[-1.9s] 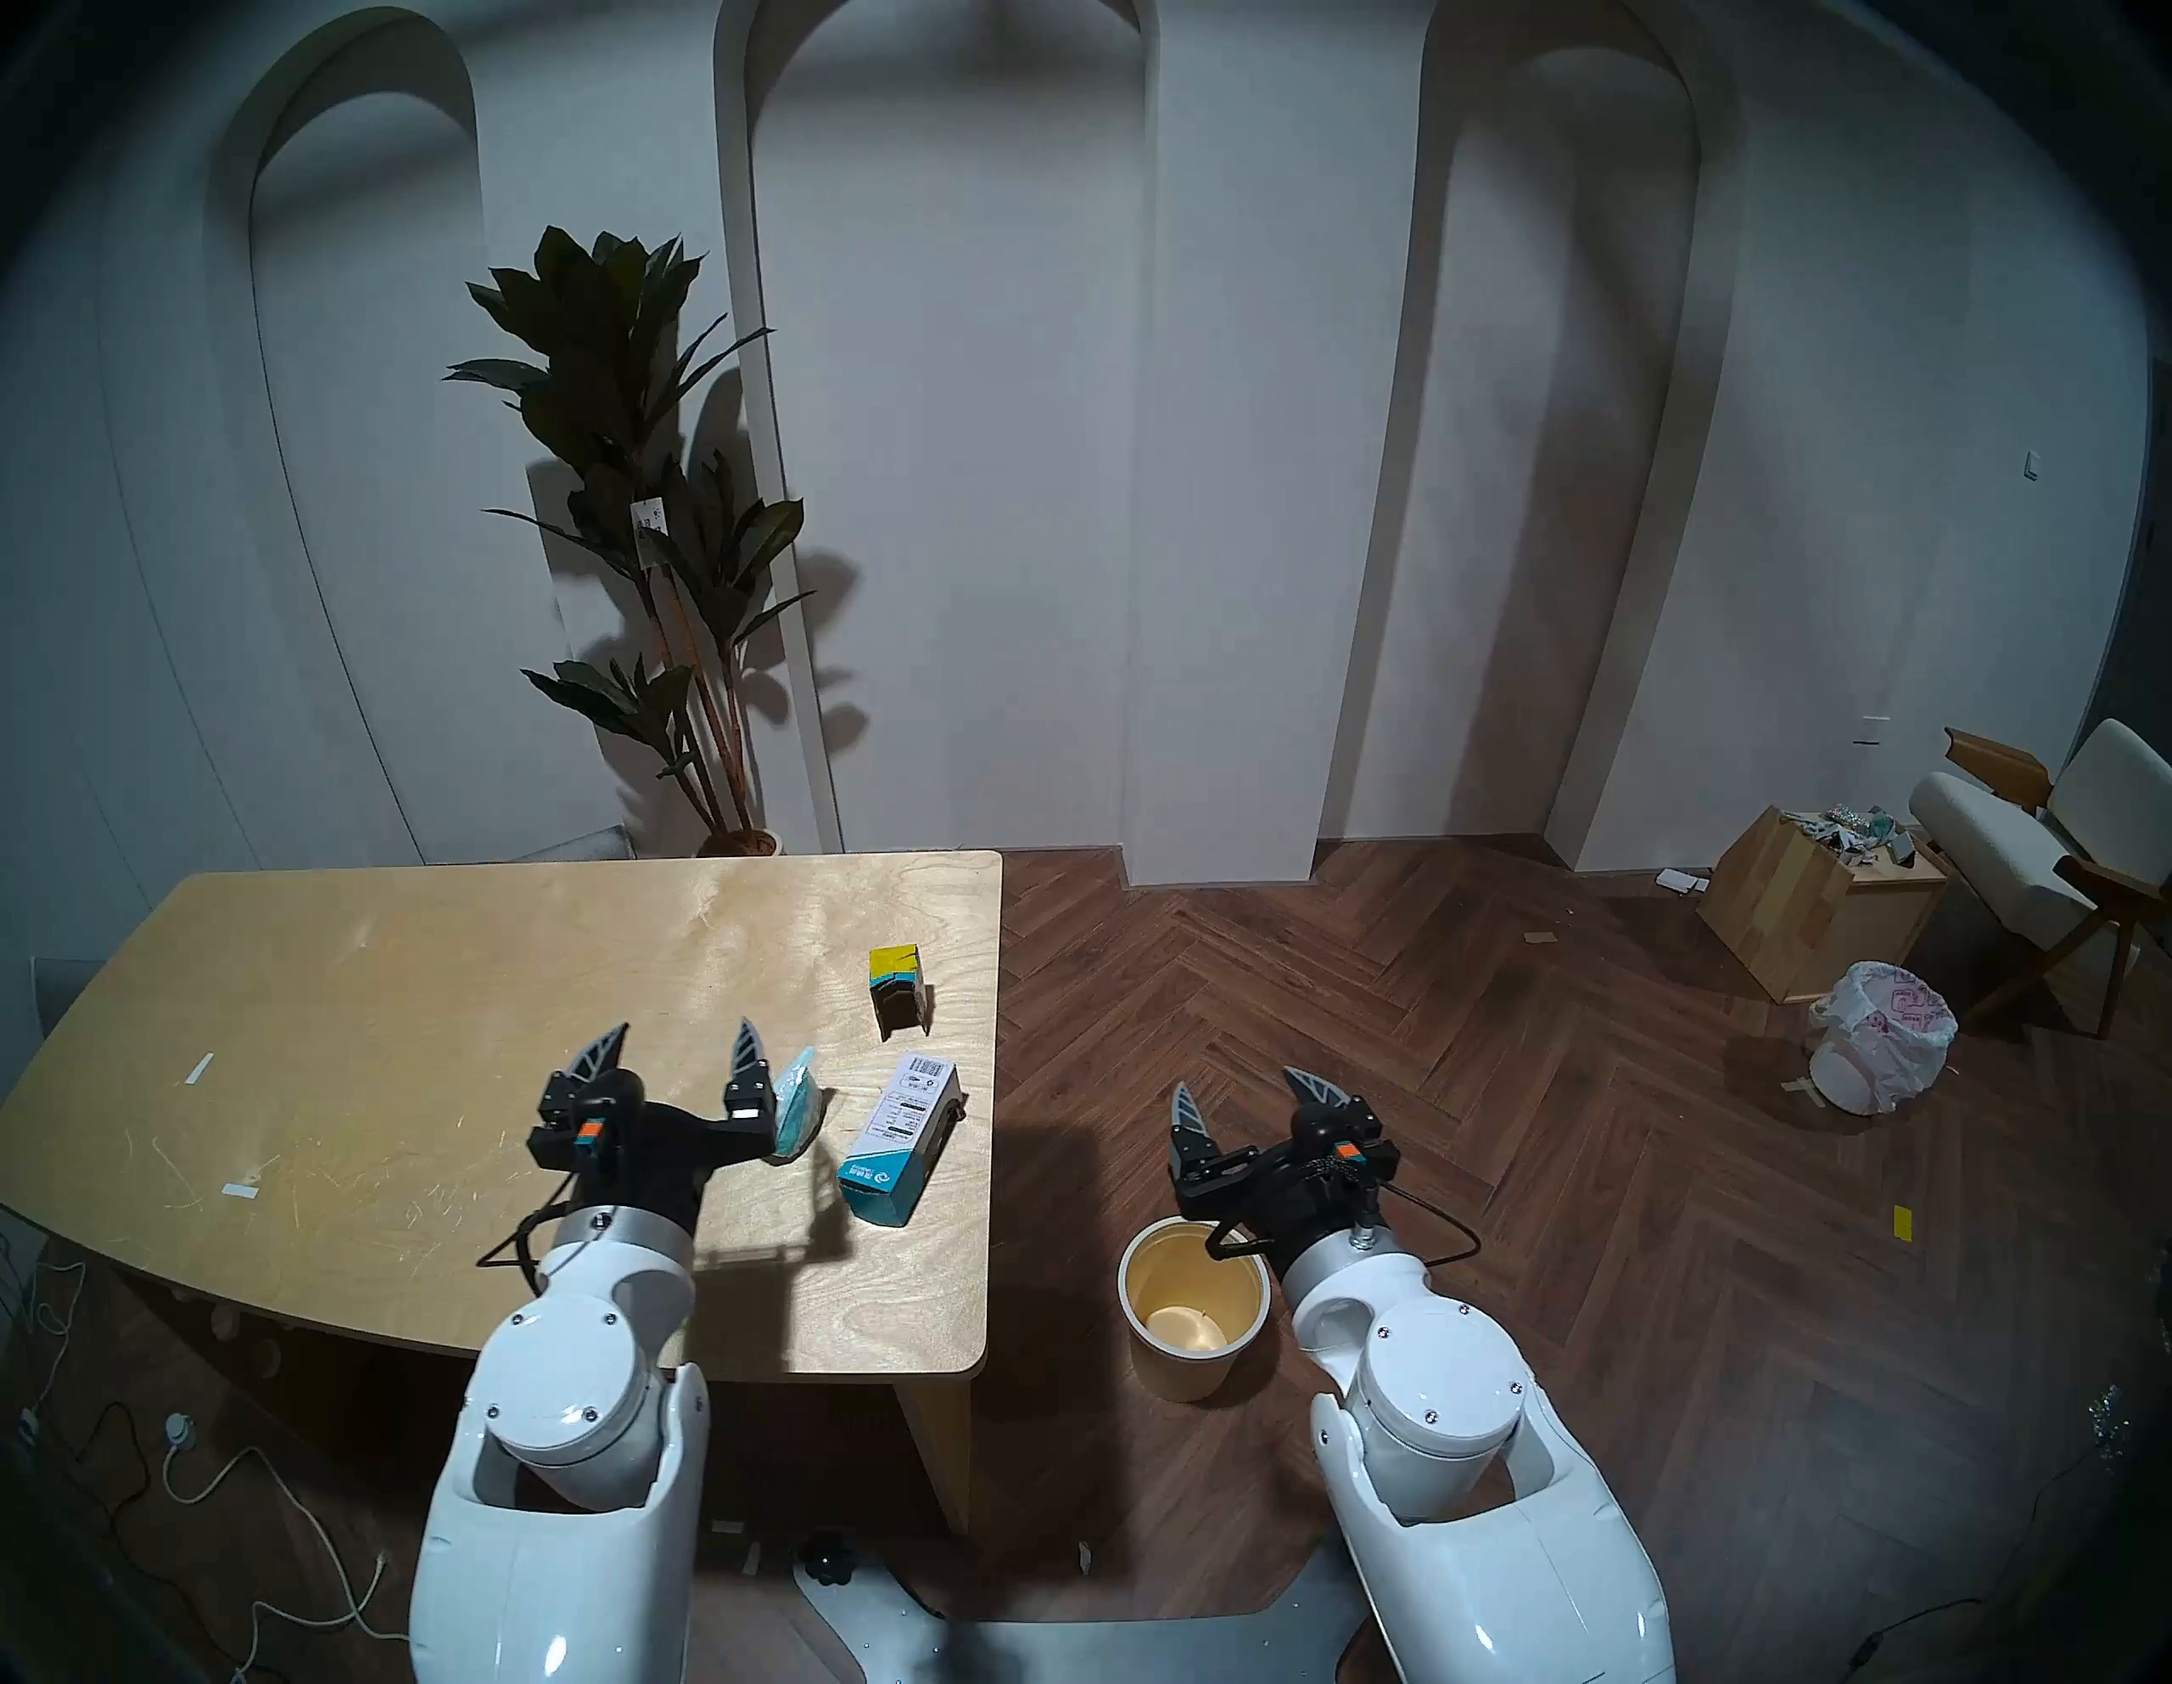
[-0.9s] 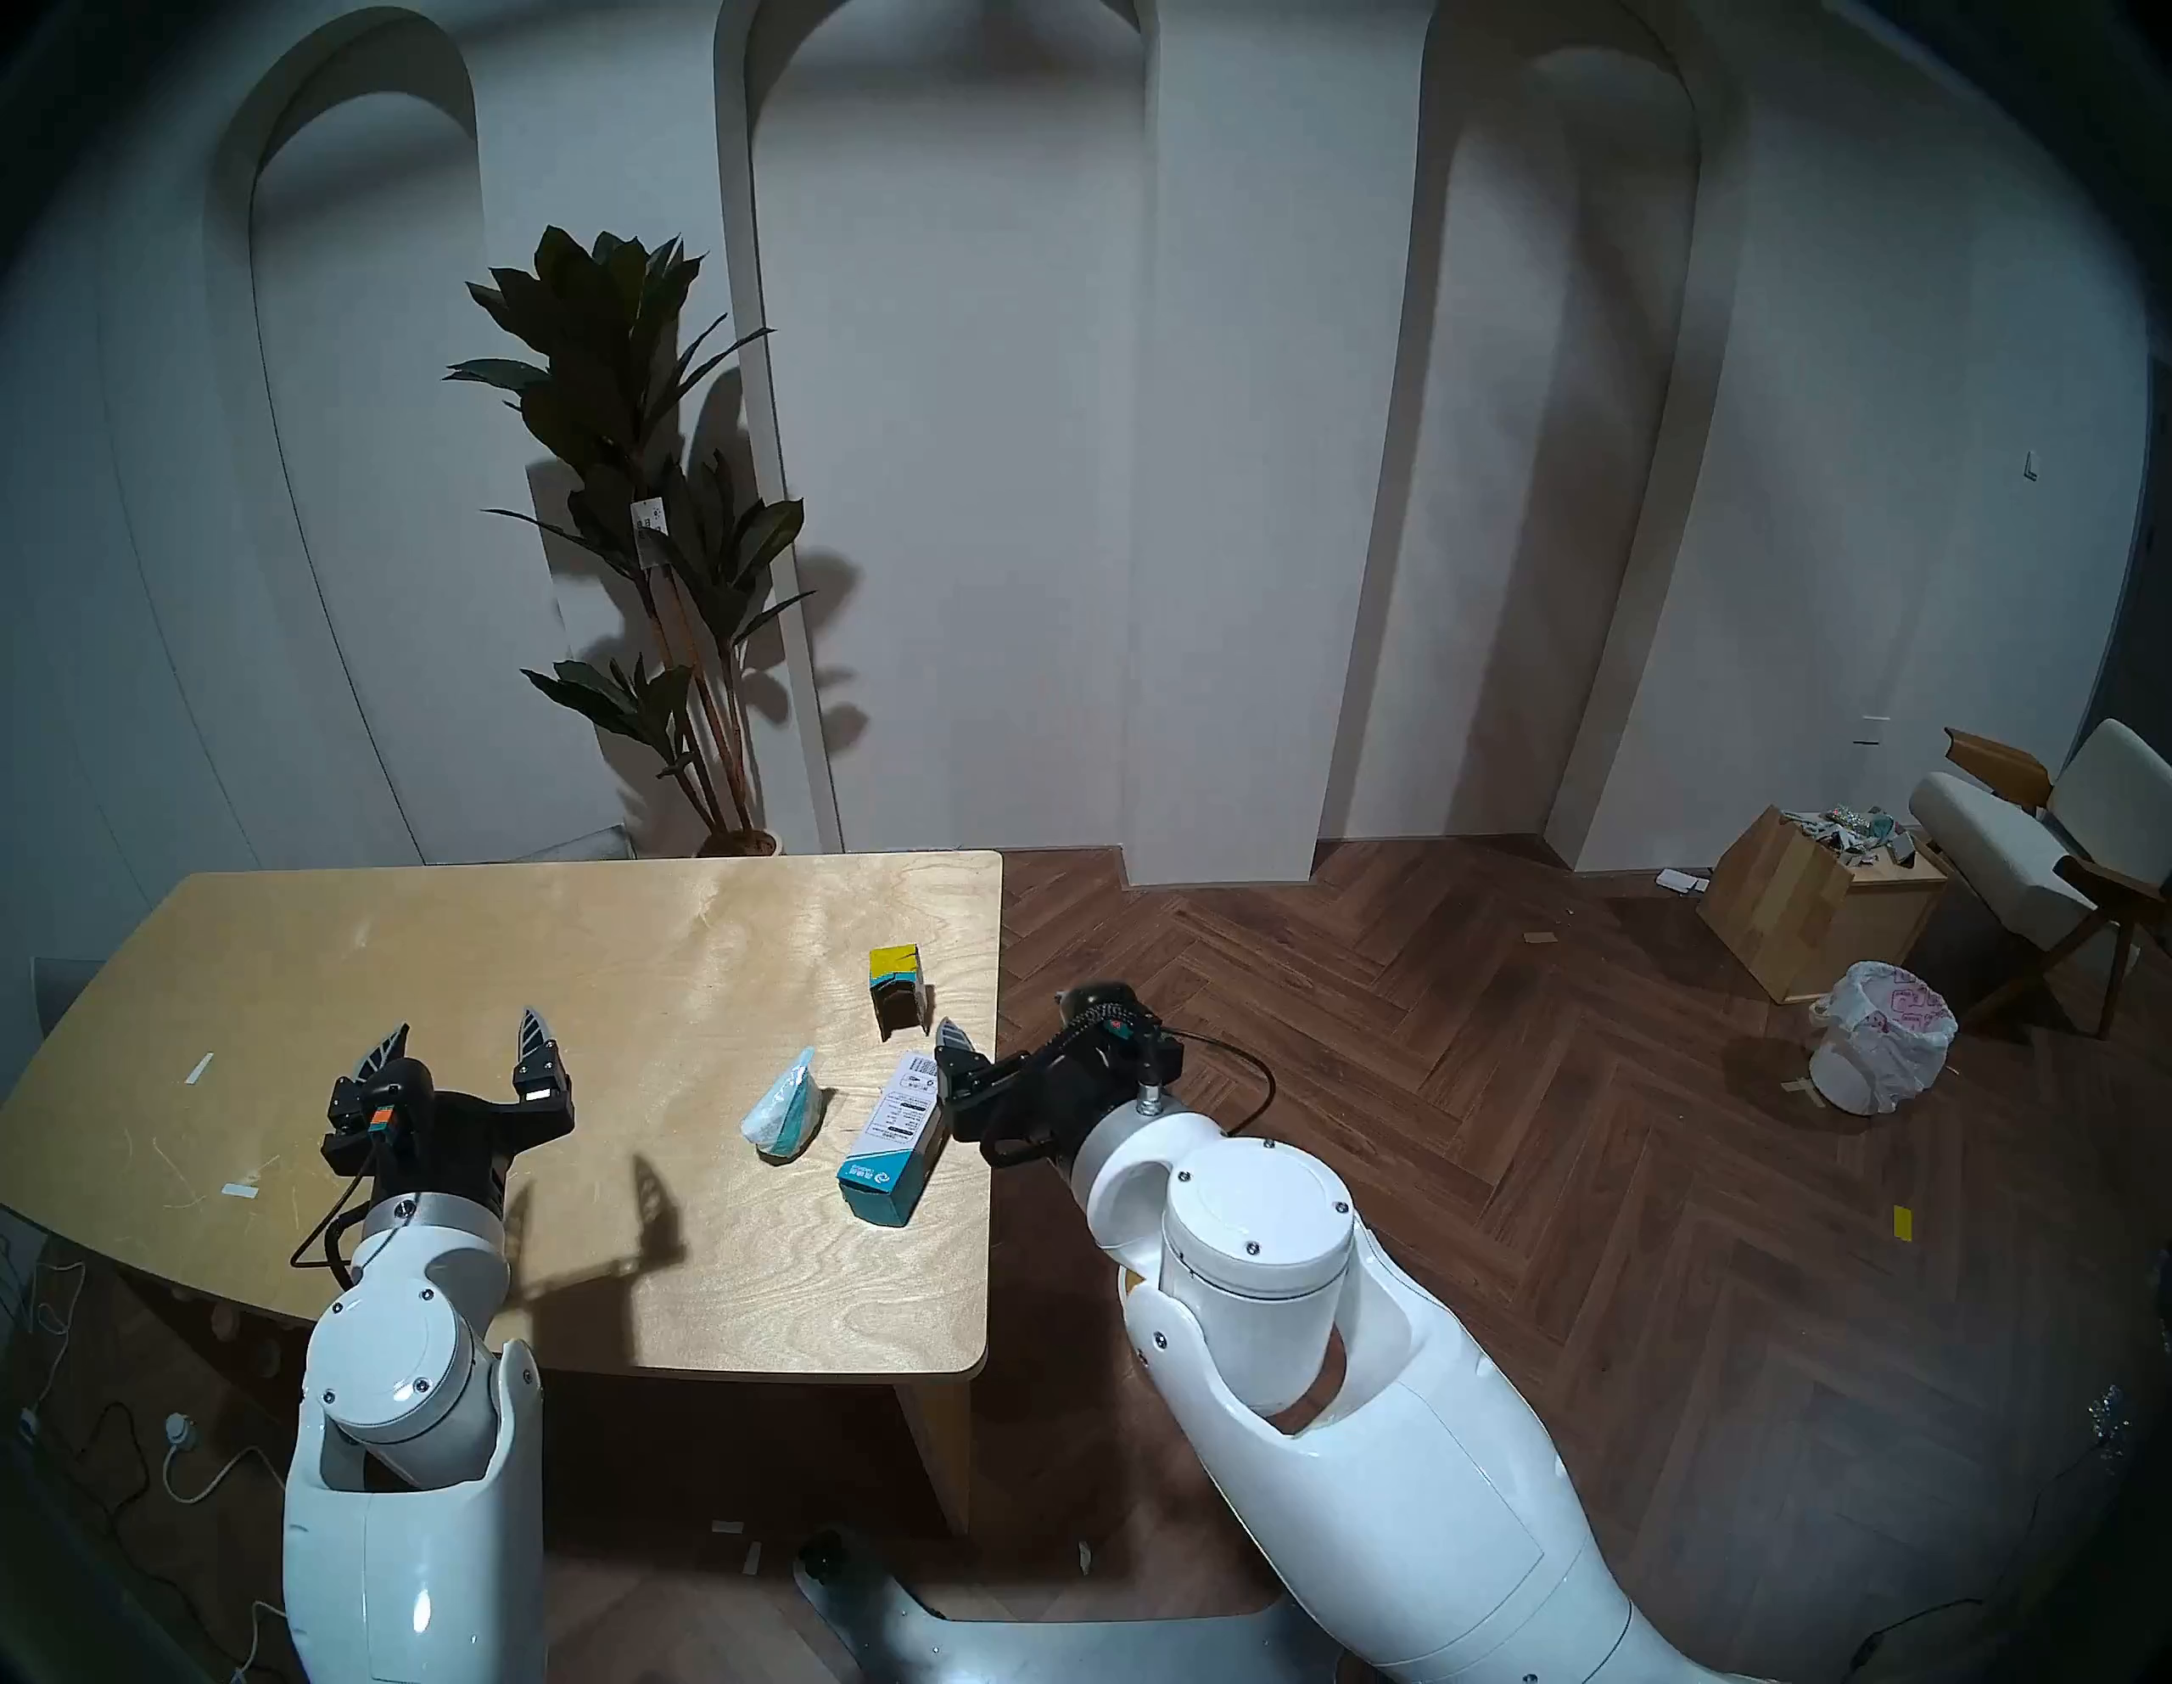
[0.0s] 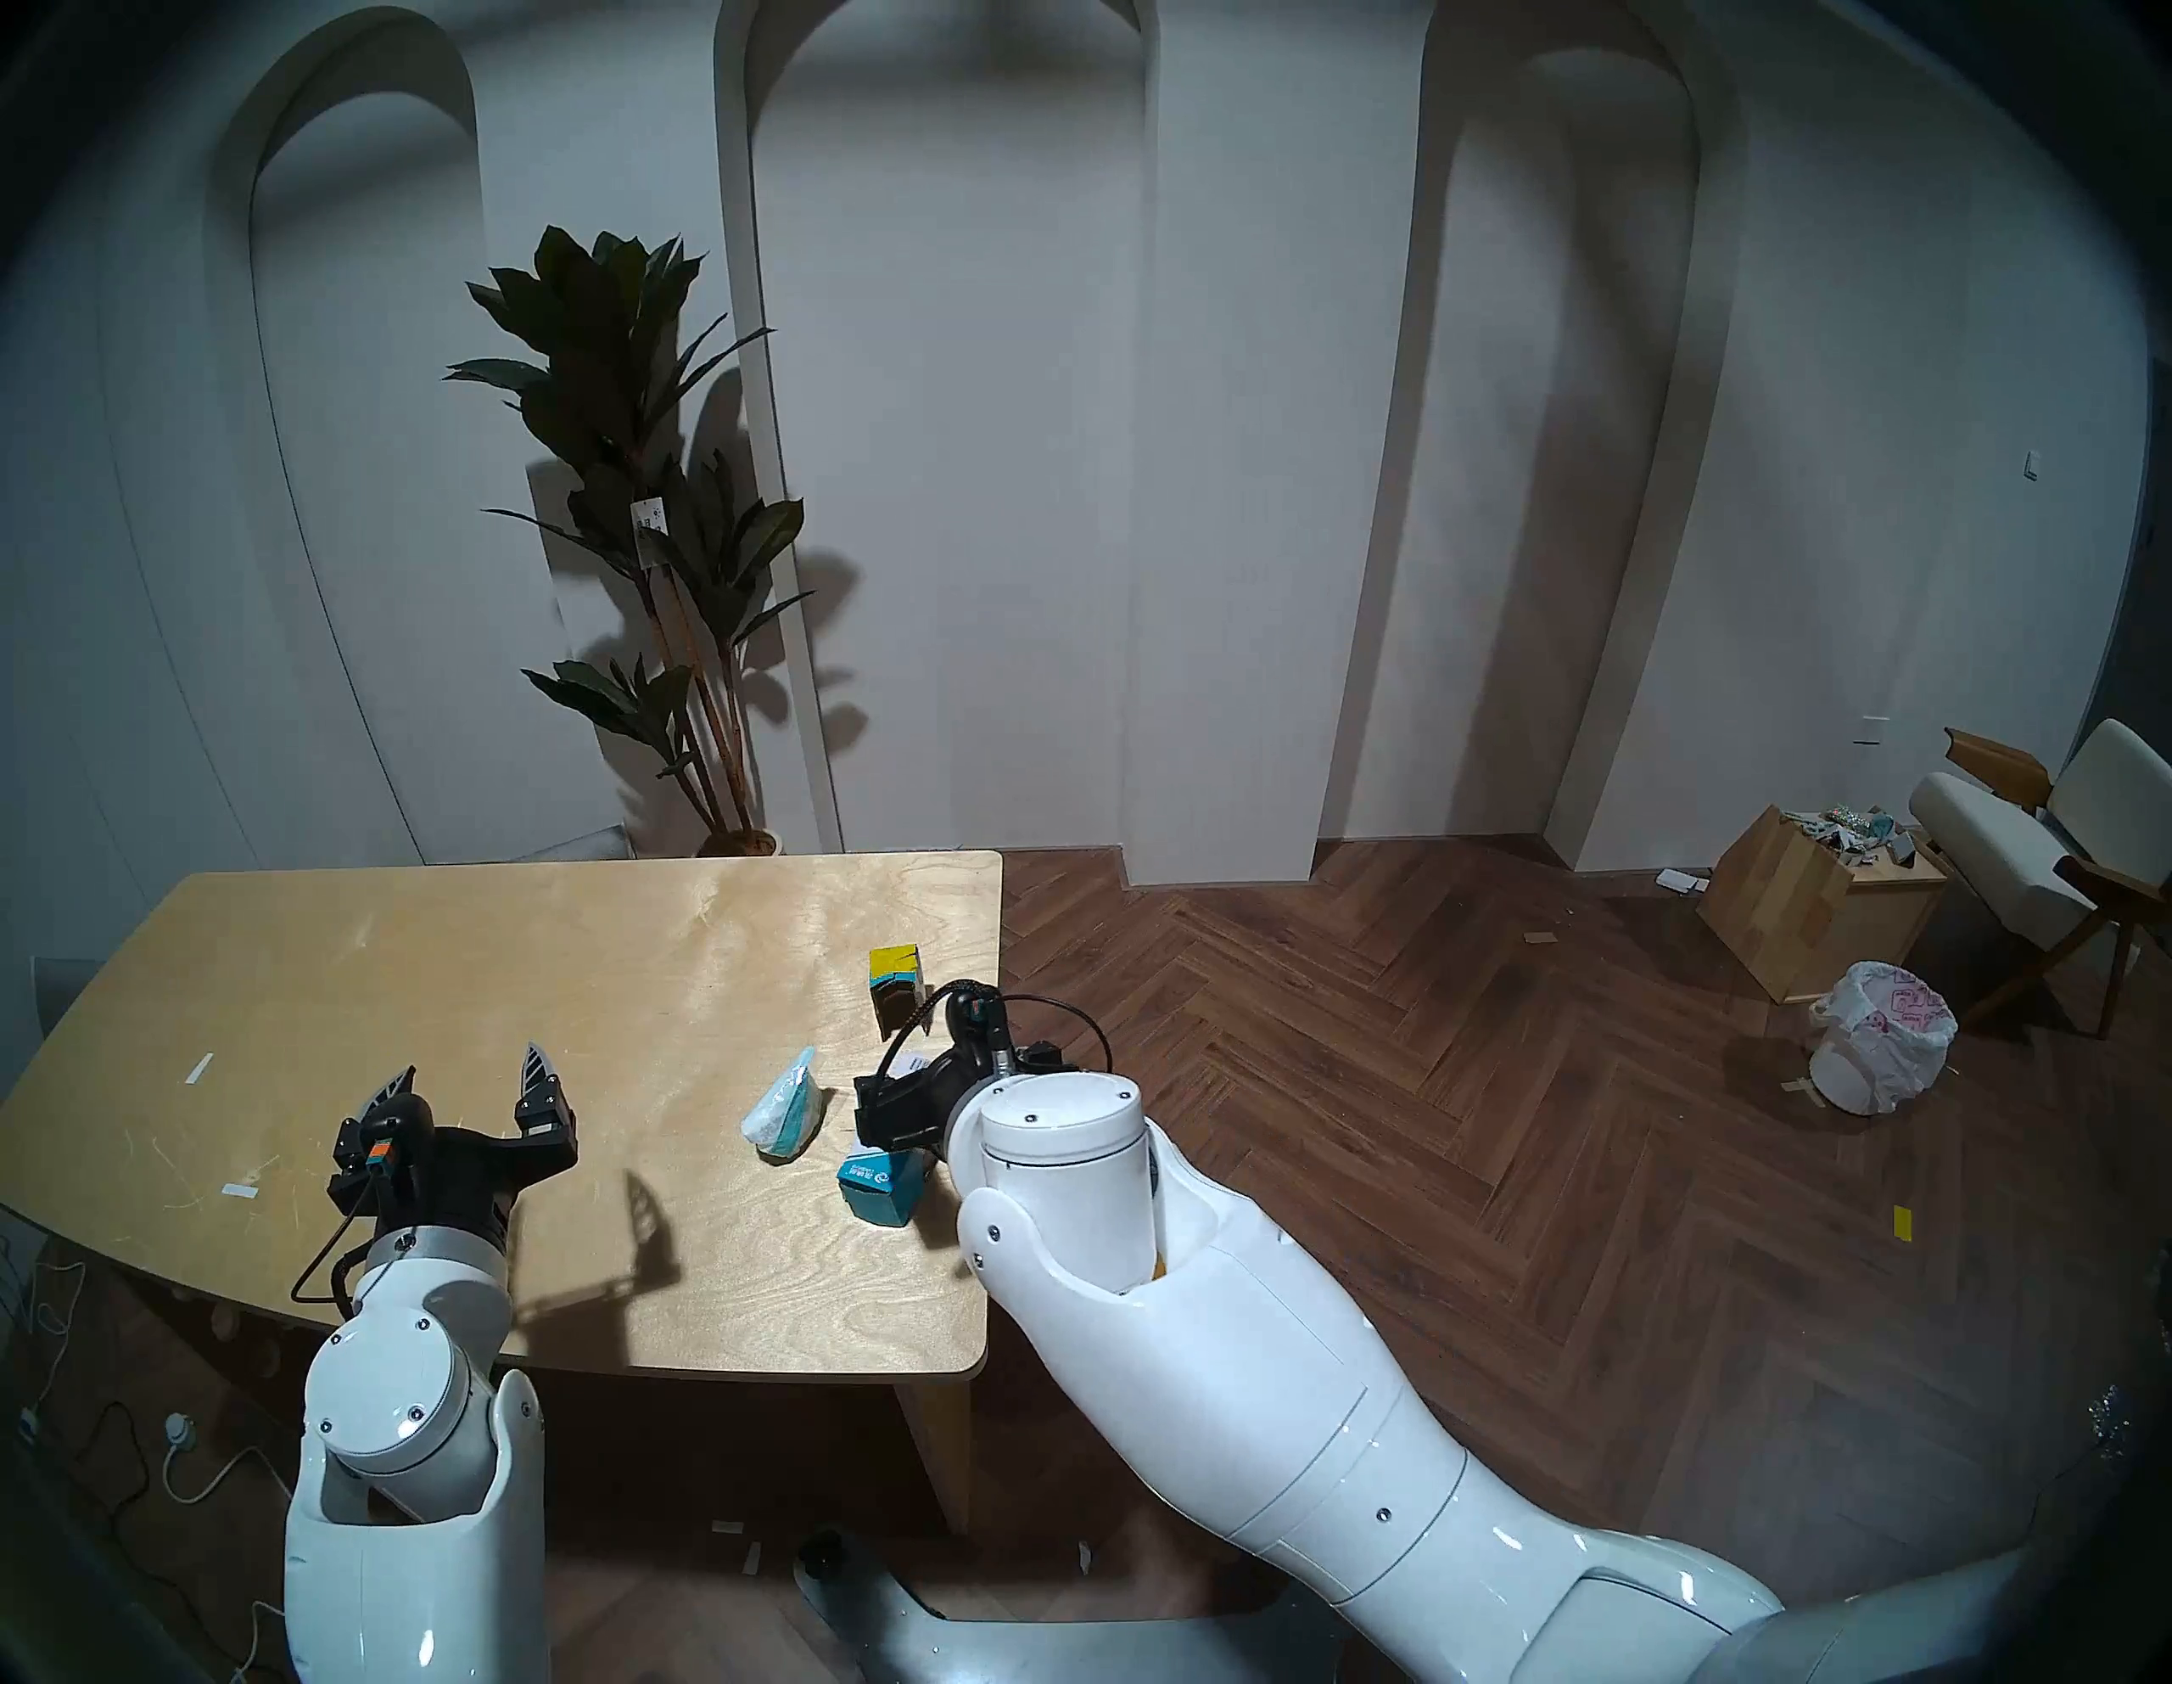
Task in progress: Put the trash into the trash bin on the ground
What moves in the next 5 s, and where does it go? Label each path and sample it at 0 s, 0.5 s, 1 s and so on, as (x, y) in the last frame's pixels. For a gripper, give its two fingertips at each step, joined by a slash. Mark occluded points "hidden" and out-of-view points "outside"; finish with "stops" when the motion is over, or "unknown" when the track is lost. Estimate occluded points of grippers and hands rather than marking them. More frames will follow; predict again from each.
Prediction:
teal and white carton: (899, 1134) (899, 1134) hidden hidden (958, 1072) (1073, 987) (1159, 1000) (1217, 1015) stops
robot's left gripper: (397, 1082)/(514, 1057) (406, 1096)/(523, 1071) (413, 1103)/(531, 1080) (415, 1114)/(534, 1092) (426, 1117)/(545, 1094) (457, 1103)/(576, 1082) (440, 1102)/(559, 1080) stops
robot's right gripper: (974, 1064)/(873, 1084) (940, 1090)/(839, 1102) (947, 1127)/(847, 1121) (958, 1170)/(861, 1146) (931, 1123)/(891, 1109) (1065, 1006)/(1029, 990) (1175, 1004)/(1143, 992) (1217, 1028)/(1186, 1018) (1222, 1033)/(1192, 1025) (1209, 1027)/(1178, 1021) (1207, 1015)/(1176, 1011)

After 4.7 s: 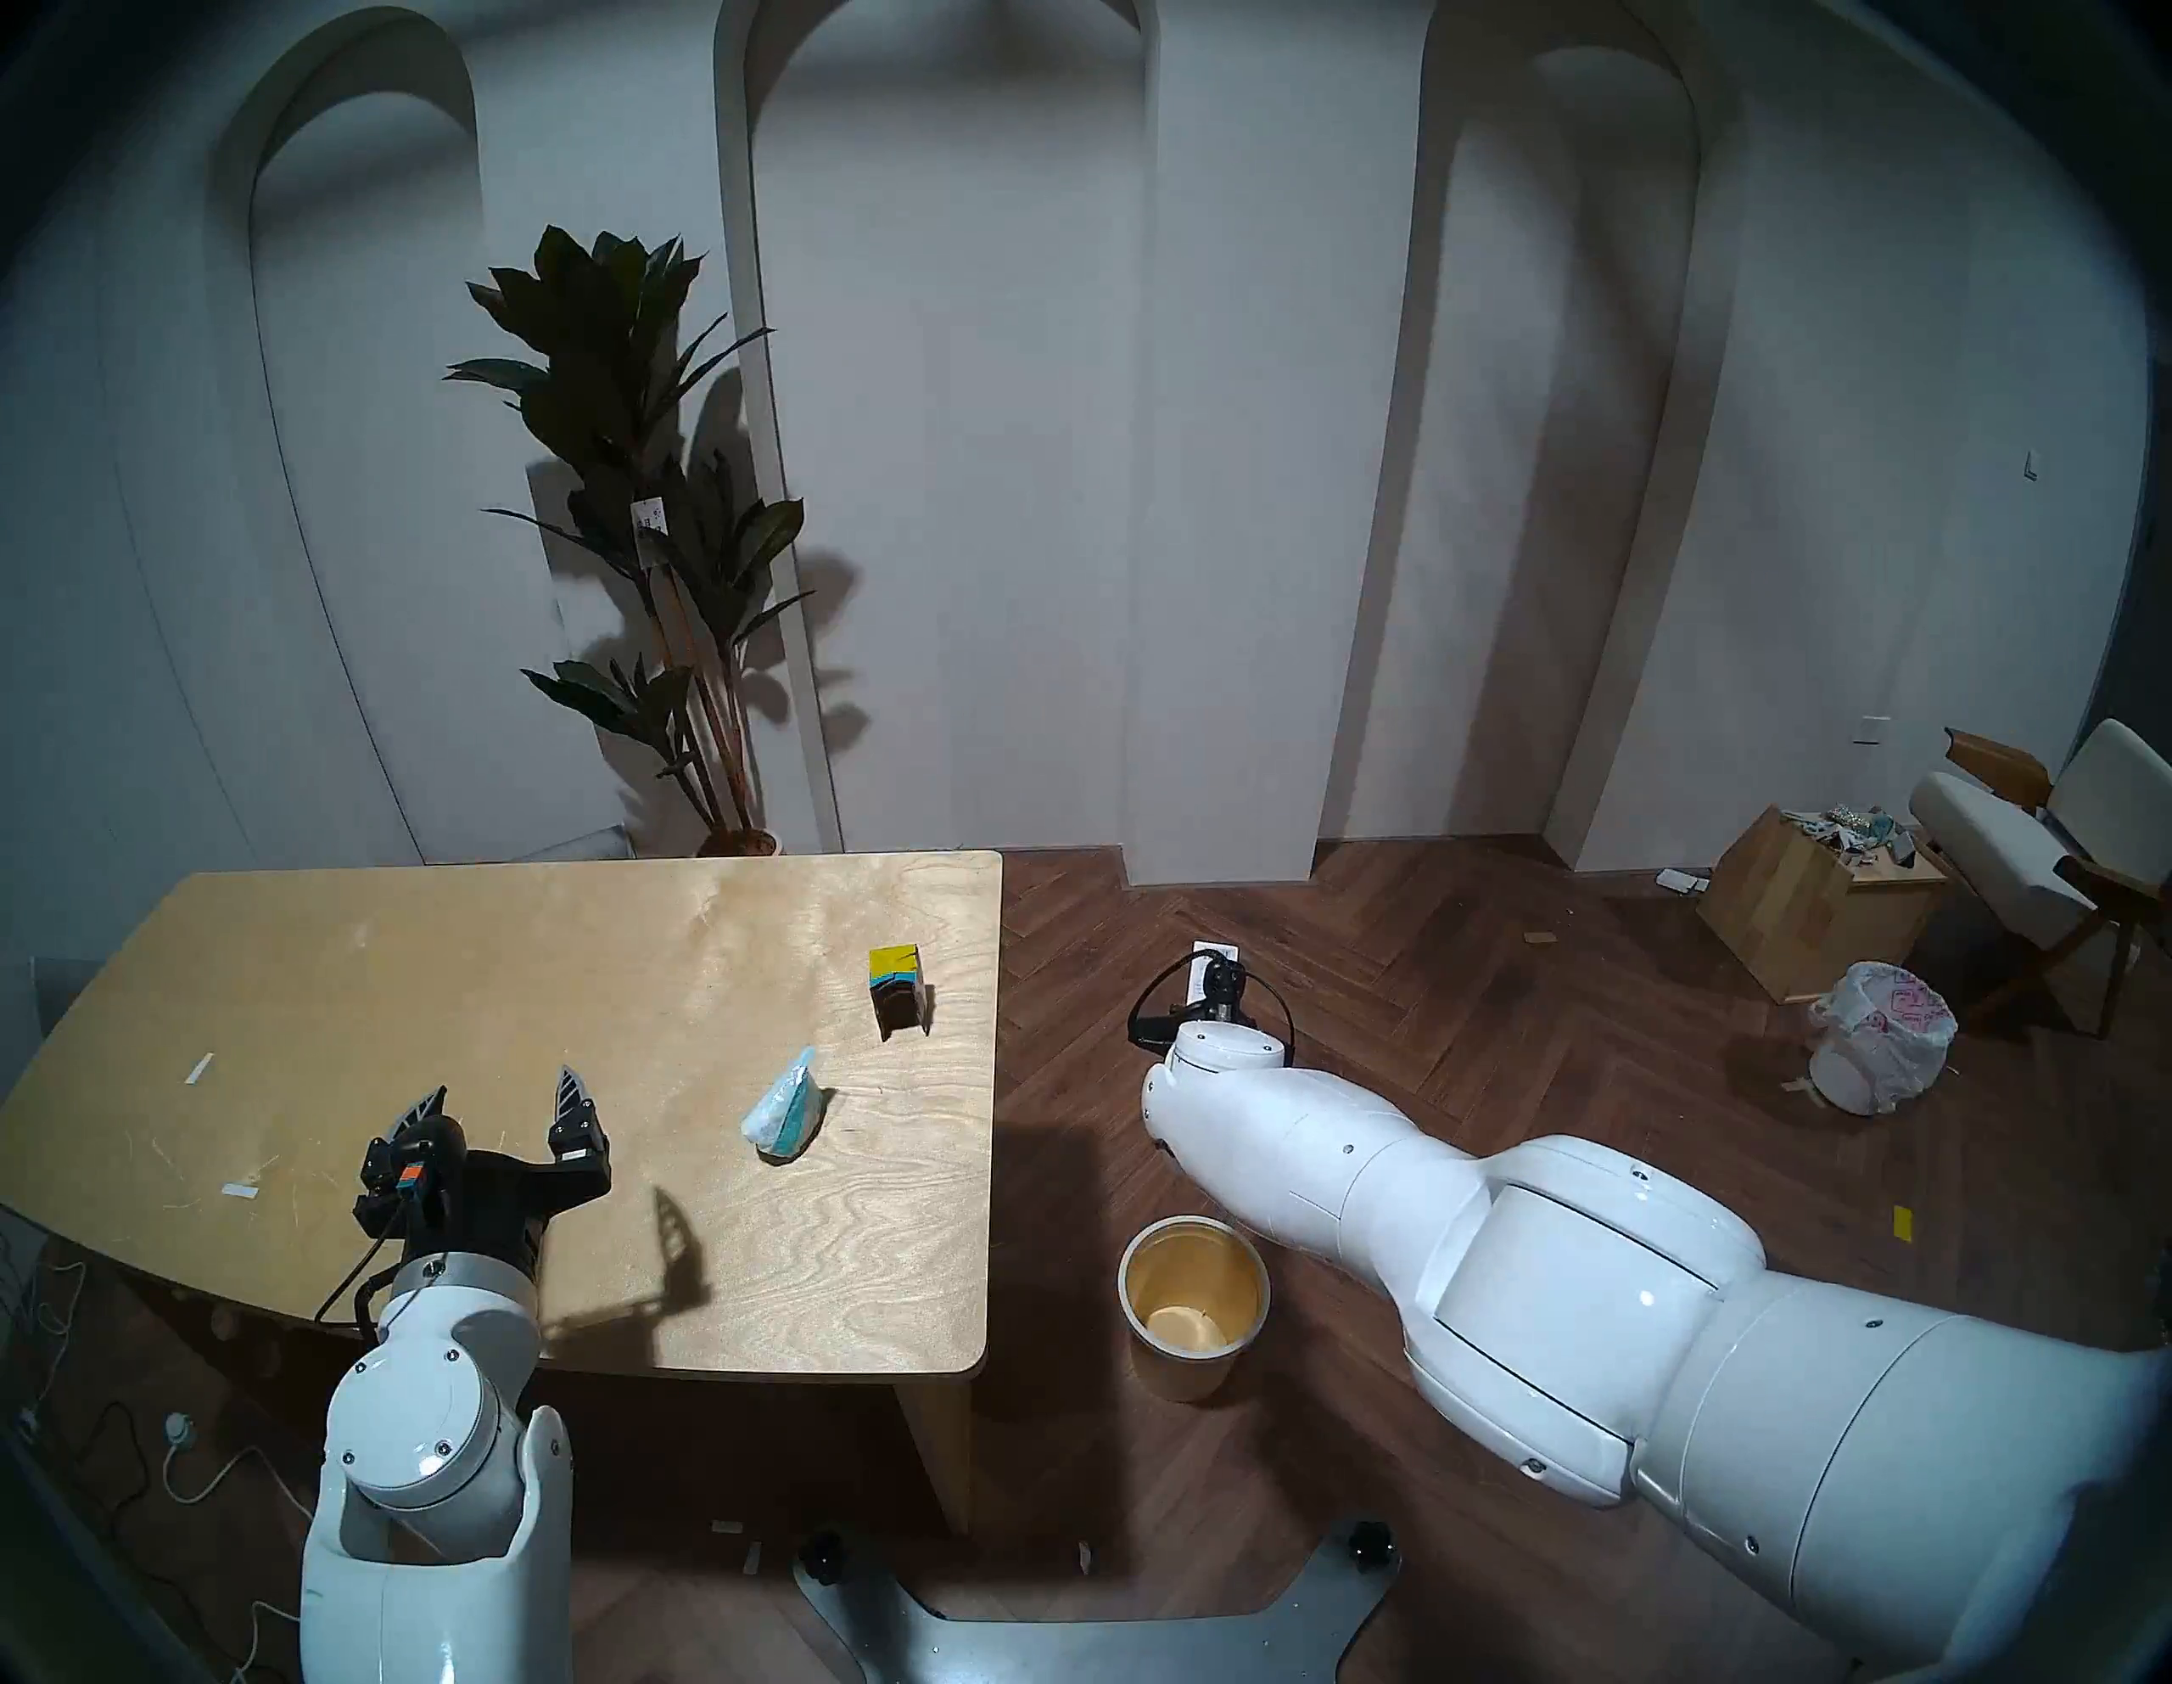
teal and white carton: (1208, 1012) (1207, 1009) (1205, 1006) (1195, 1086) (1178, 1290) (1174, 1331) stops
robot's right gripper: (1206, 1022)/(1175, 1016) (1208, 1014)/(1177, 1010) (1207, 1014)/(1175, 1010) (1211, 1016)/(1162, 1011) (1223, 1019)/(1148, 1010) (1231, 924)/(1155, 923) (1326, 874)/(1249, 876) (1349, 926)/(1273, 928) (1393, 941)/(1316, 941) (1419, 936)/(1342, 934) (1411, 1019)/(1336, 1019)

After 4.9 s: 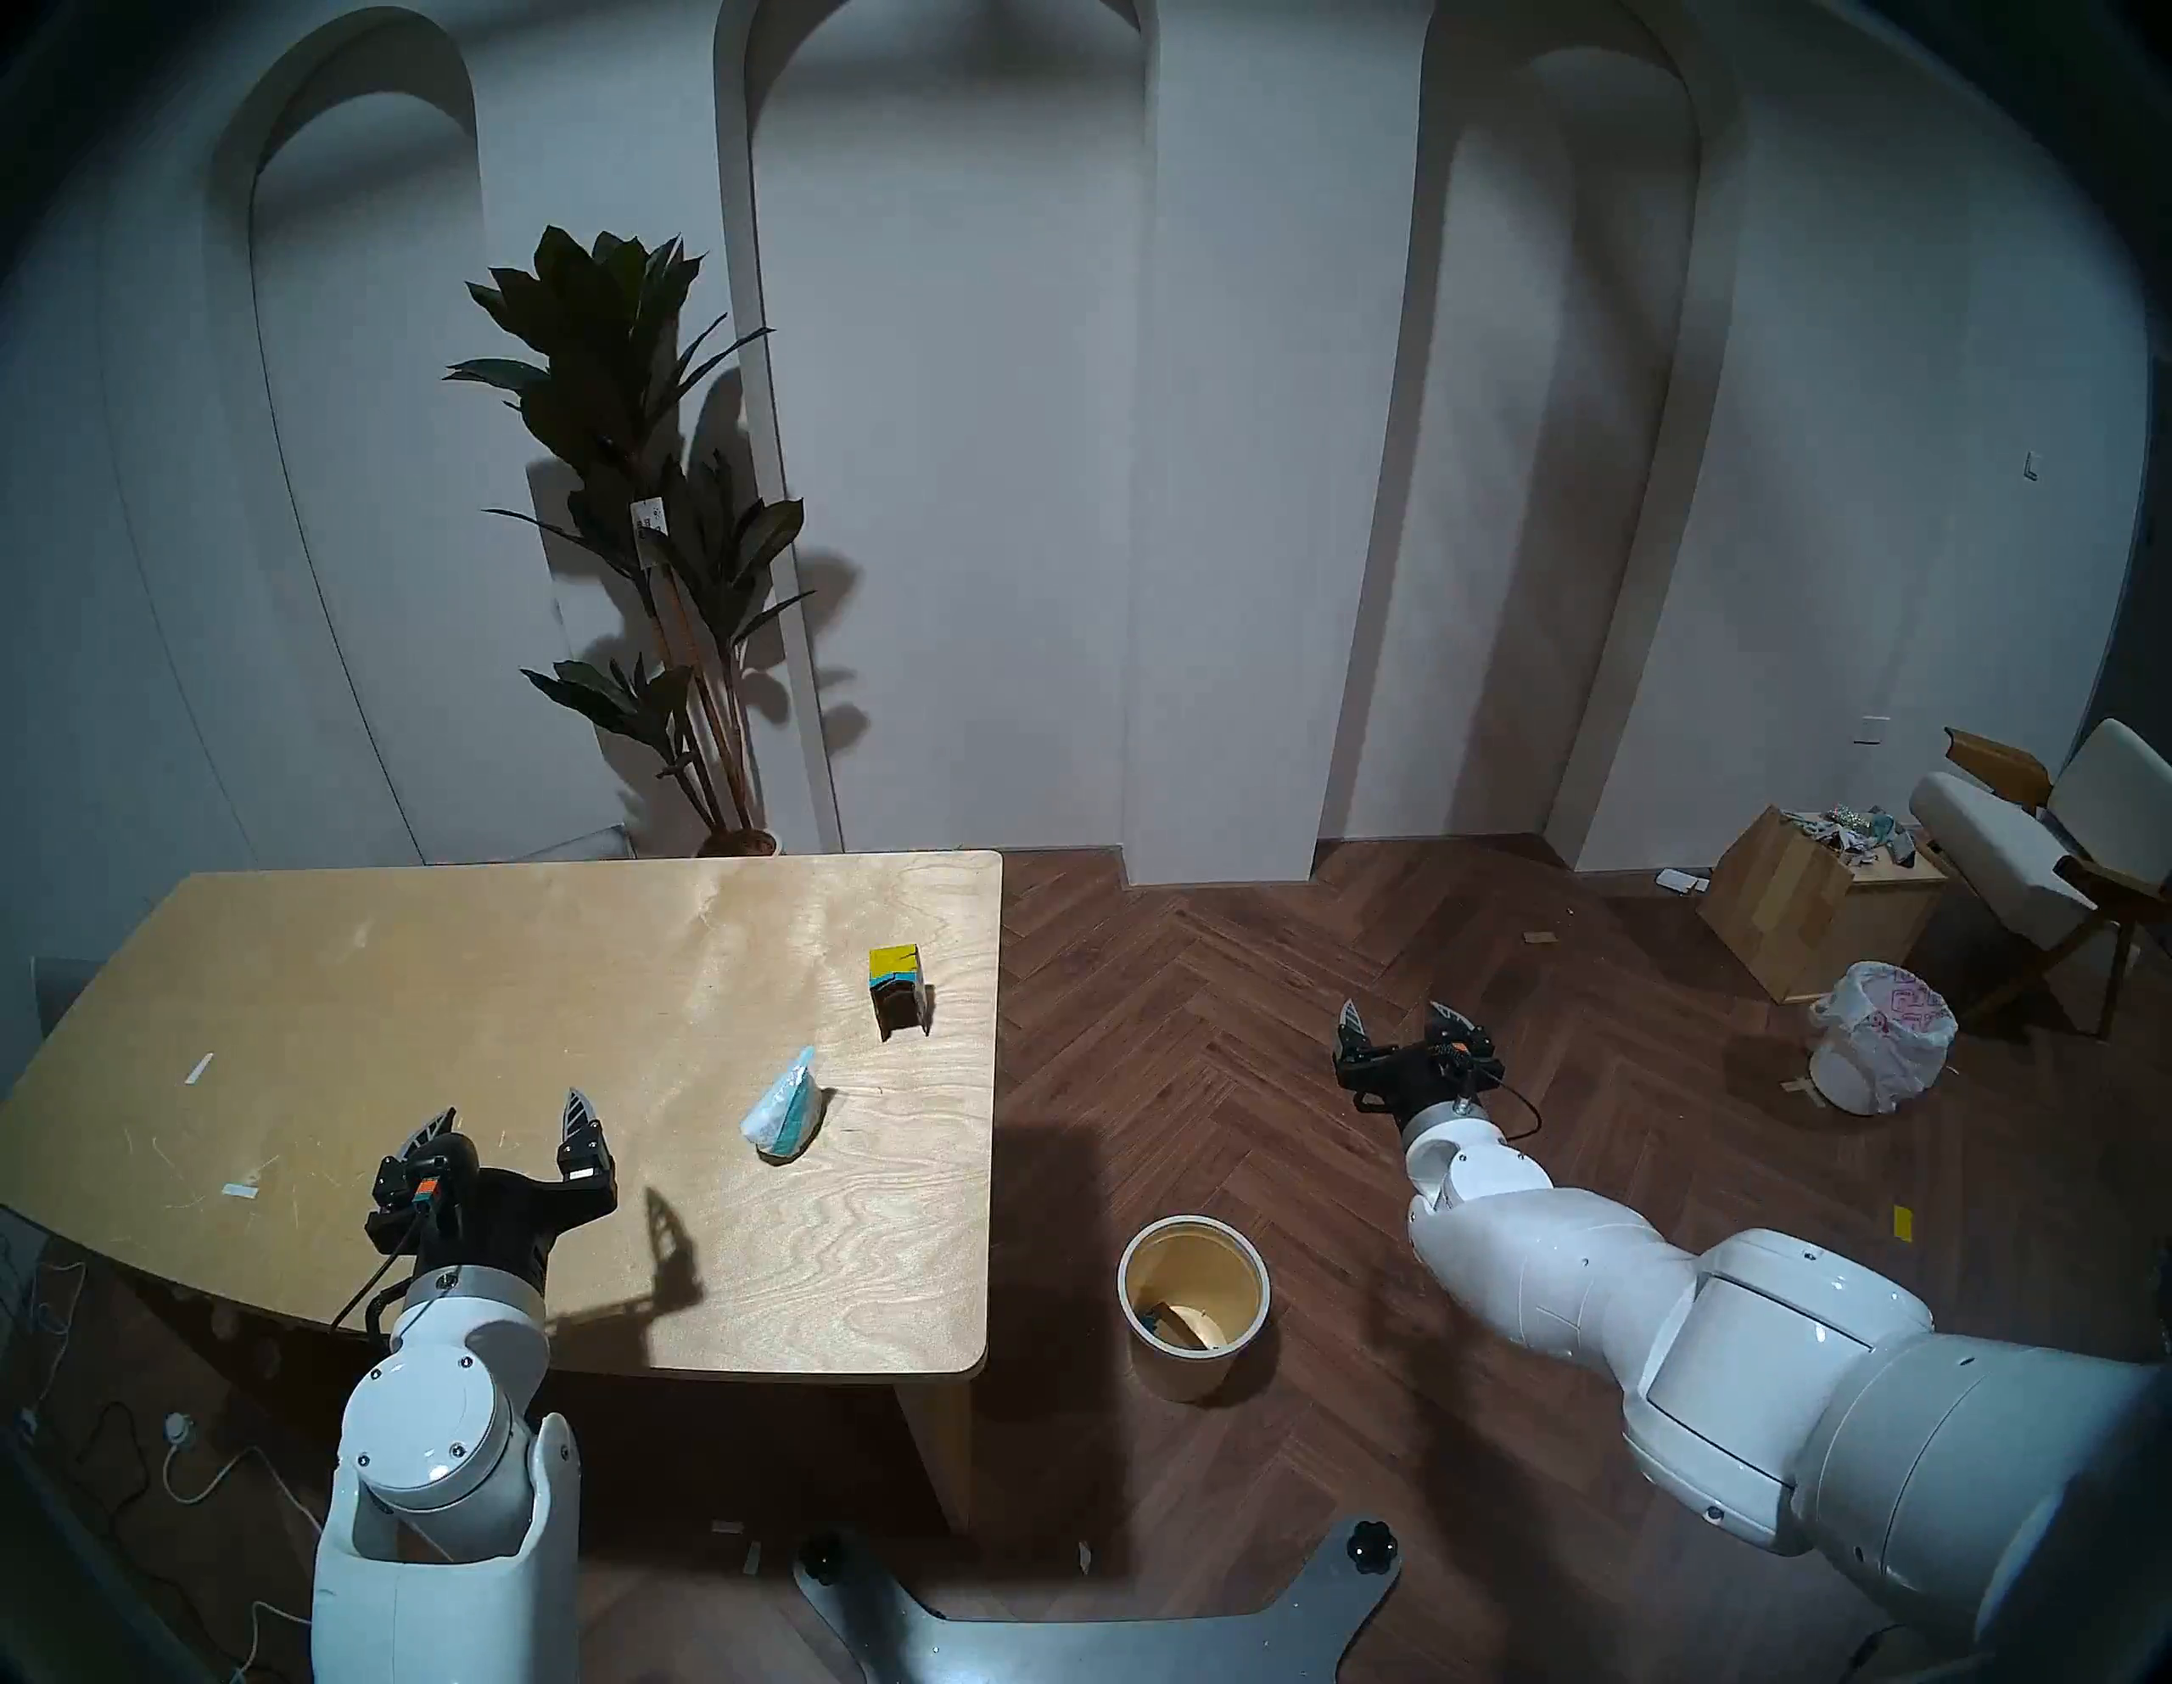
robot's left gripper: (439, 1124)/(556, 1103) (442, 1130)/(558, 1109) (478, 1114)/(594, 1095) (541, 1086)/(656, 1073) (617, 1083)/(727, 1078) (668, 1094)/(776, 1097) (709, 1108)/(814, 1117) (736, 1099)/(838, 1114) (771, 1059)/(870, 1080) (804, 1017)/(902, 1043) (827, 994)/(923, 1021)
robot's right gripper: (1412, 998)/(1336, 998) (1422, 1094)/(1347, 1096) (1423, 1165)/(1348, 1169) (1407, 1226)/(1333, 1232) (1403, 1254)/(1329, 1262) (1439, 1211)/(1365, 1219) (1449, 1173)/(1375, 1183) (1447, 1142)/(1374, 1154) (1446, 1133)/(1373, 1147) (1469, 1123)/(1398, 1138) (1520, 1107)/(1448, 1124)

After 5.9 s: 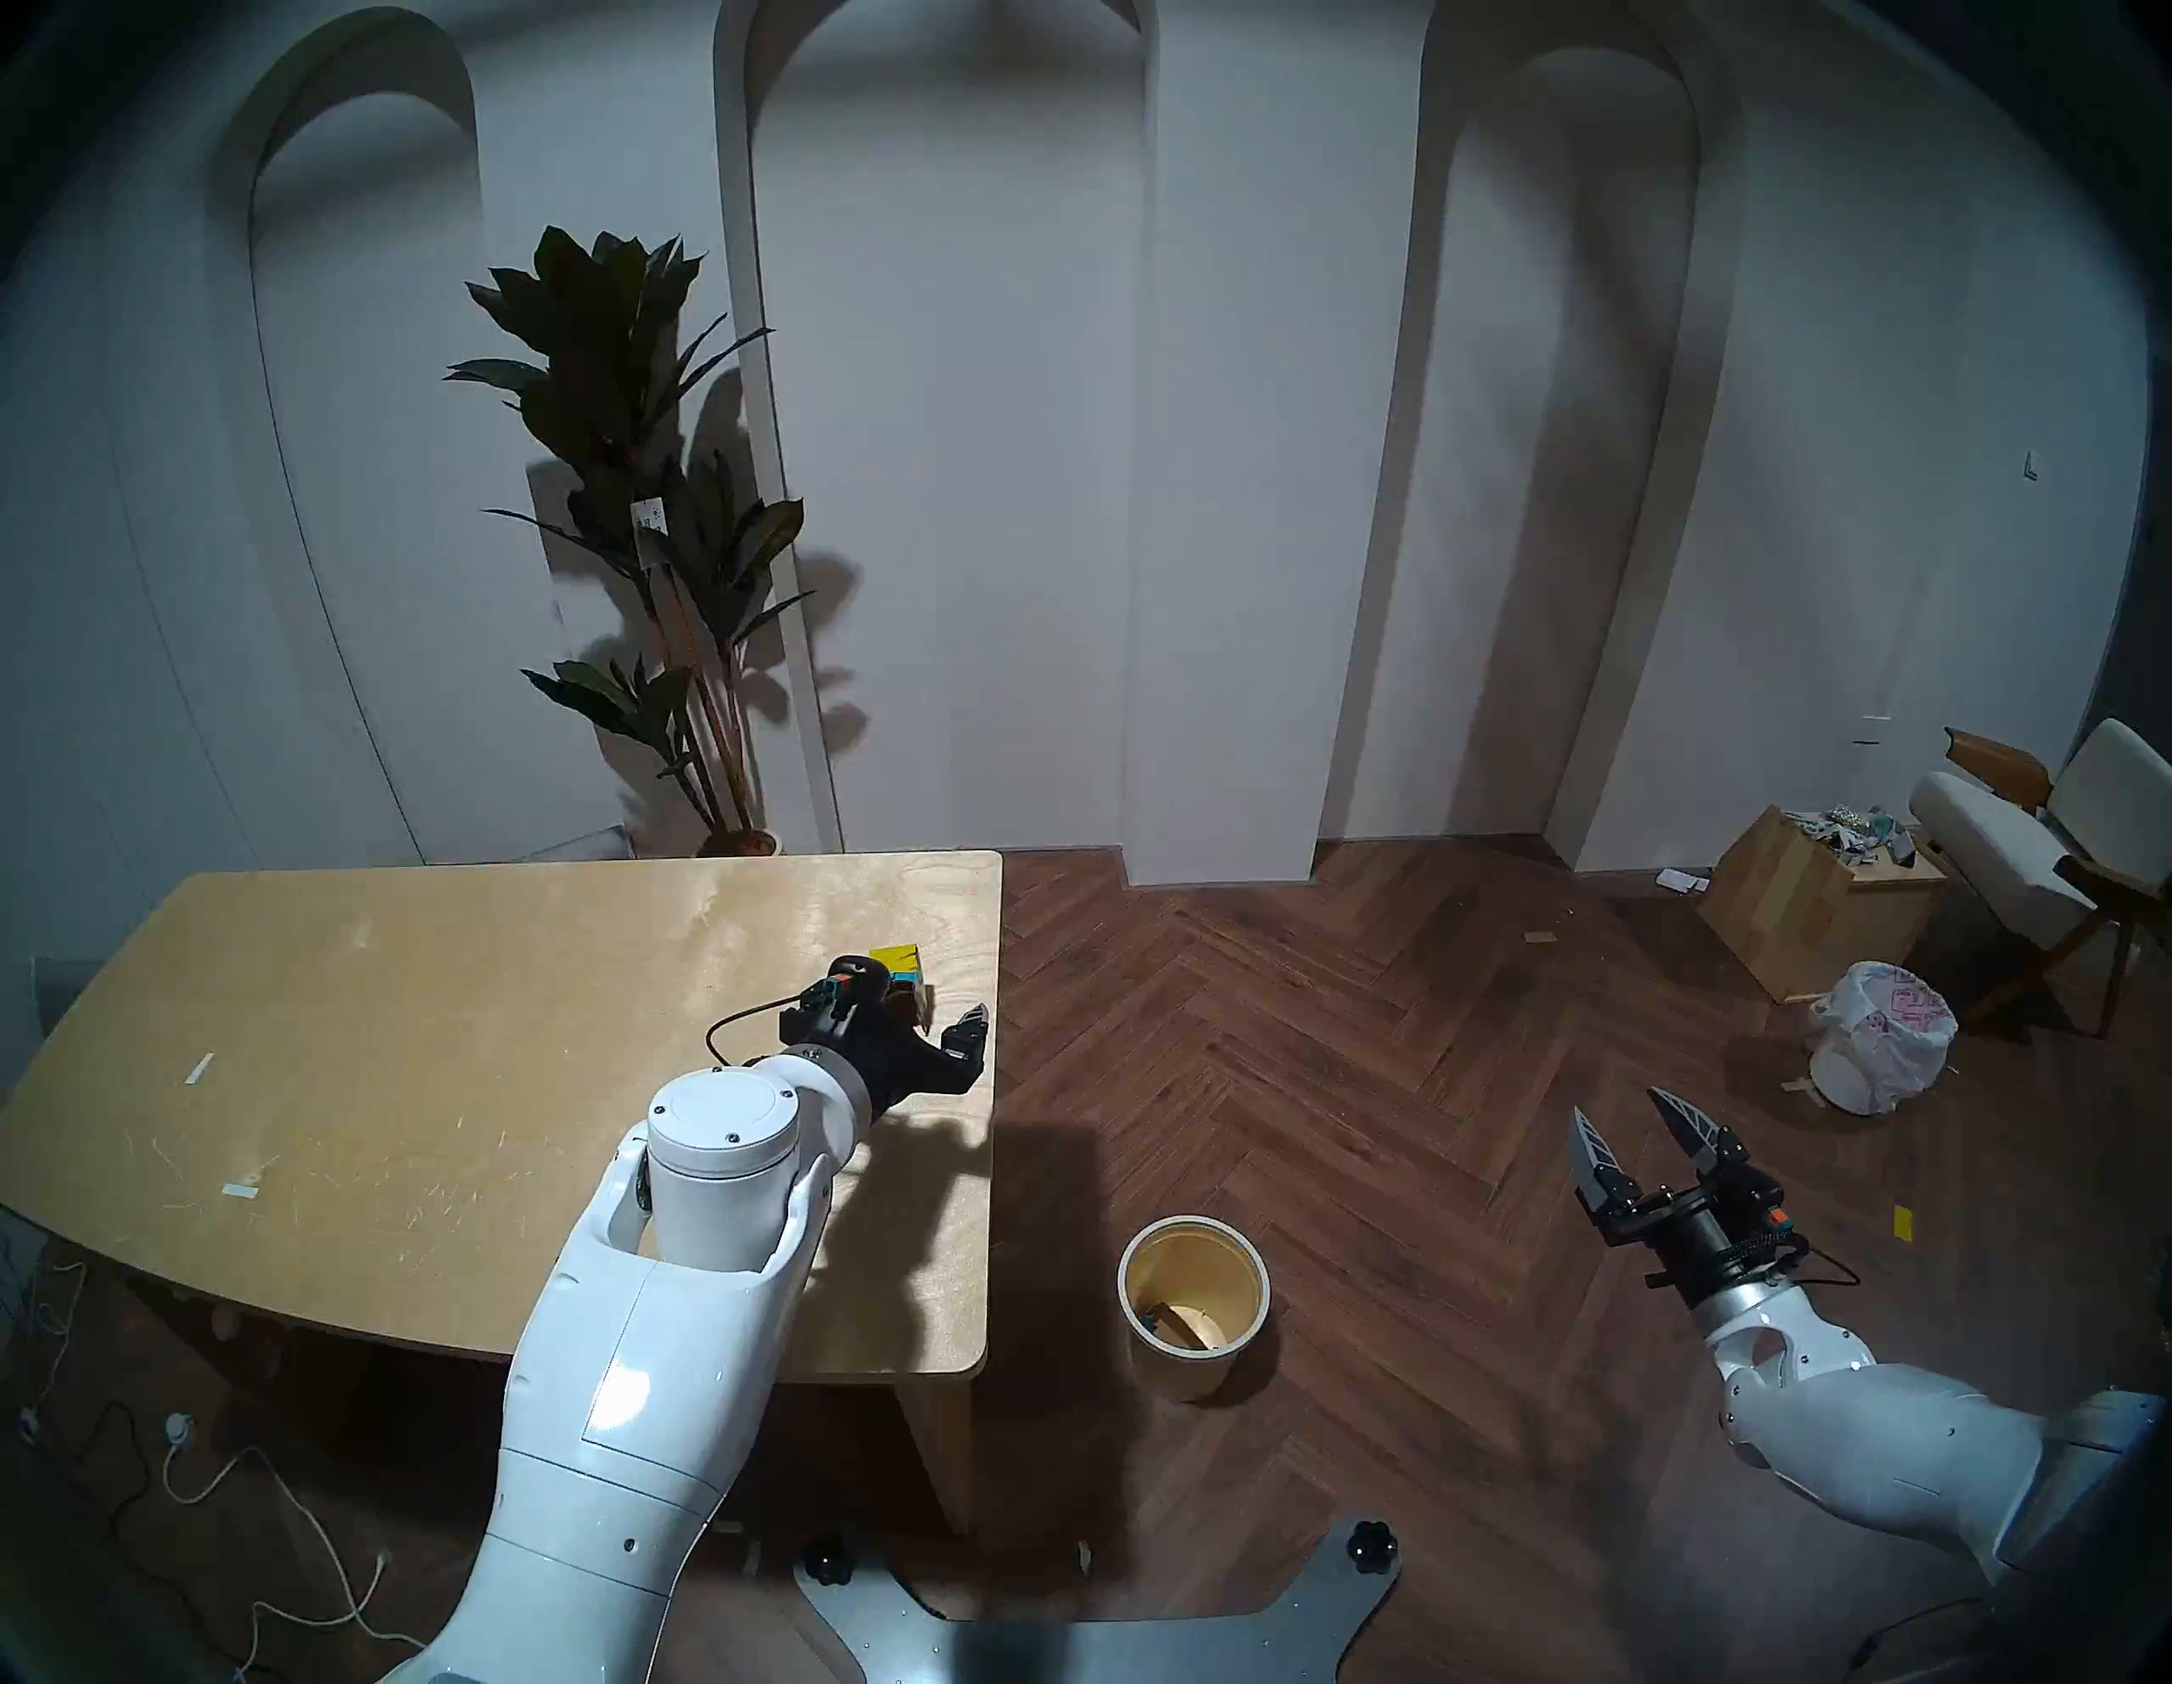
small yellow-topped dark box: (896, 988) (896, 988) (896, 988) (896, 988) (896, 988) (896, 974) (913, 947) (1002, 936) (1091, 925) (1140, 928) (1163, 942)
robot's left gripper: (880, 991)/(968, 1014) (874, 960)/(961, 977) (868, 955)/(952, 967) (856, 964)/(938, 968) (845, 976)/(927, 976) (875, 973)/(885, 973) (893, 947)/(900, 946) (979, 904)/(986, 904) (1086, 896)/(1094, 896) (1124, 914)/(1131, 914) (1157, 926)/(1163, 926)
robot's right gripper: (1631, 1085)/(1558, 1105) (1667, 1075)/(1595, 1098) (1676, 1068)/(1606, 1094) (1660, 1060)/(1594, 1090) (1625, 1056)/(1564, 1089) (1654, 1092)/(1594, 1121) (1795, 1170)/(1729, 1193) (1844, 1130)/(1776, 1143) (1829, 993)/(1769, 964) (1854, 1032)/(1798, 986) (1860, 1049)/(1801, 1004)

